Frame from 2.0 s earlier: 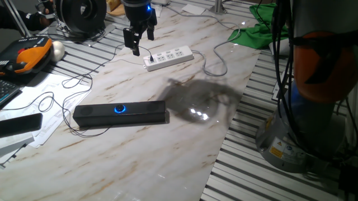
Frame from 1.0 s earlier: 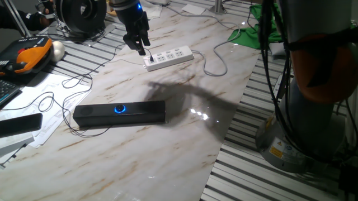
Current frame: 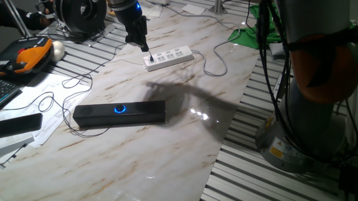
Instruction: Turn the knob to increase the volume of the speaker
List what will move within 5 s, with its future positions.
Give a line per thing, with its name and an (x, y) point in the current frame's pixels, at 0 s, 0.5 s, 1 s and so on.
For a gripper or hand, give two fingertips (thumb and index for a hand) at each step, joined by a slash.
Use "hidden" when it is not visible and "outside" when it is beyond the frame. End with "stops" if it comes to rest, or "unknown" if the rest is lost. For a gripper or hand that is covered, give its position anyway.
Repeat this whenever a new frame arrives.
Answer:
gripper: (146, 49)/(146, 49) (146, 49)/(146, 49) (146, 49)/(146, 49) (146, 49)/(146, 49) (146, 49)/(146, 49) (146, 49)/(146, 49) (146, 50)/(146, 49) (136, 57)/(138, 52) (124, 74)/(127, 69) (119, 90)/(123, 81) (119, 98)/(122, 89)

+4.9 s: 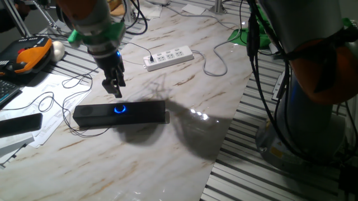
gripper: (119, 97)/(122, 87) (119, 105)/(122, 96) (118, 109)/(120, 99) (118, 110)/(121, 100) (118, 111)/(120, 101) stops

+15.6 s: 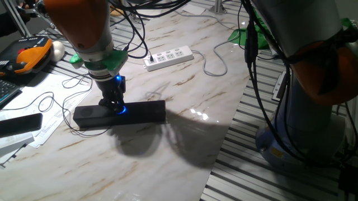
human hand: outside outside outside outside (15, 135)/(12, 117) (17, 132)/(13, 117) (16, 132)/(12, 118) (15, 132)/(7, 121) (14, 130)/(5, 122) (14, 127)/(4, 122) (14, 124)/(3, 122)
gripper: (117, 111)/(121, 105) (117, 111)/(121, 105) (116, 111)/(121, 103) (114, 107)/(120, 97) (113, 106)/(120, 95) (114, 105)/(120, 95) (114, 103)/(121, 92) stops

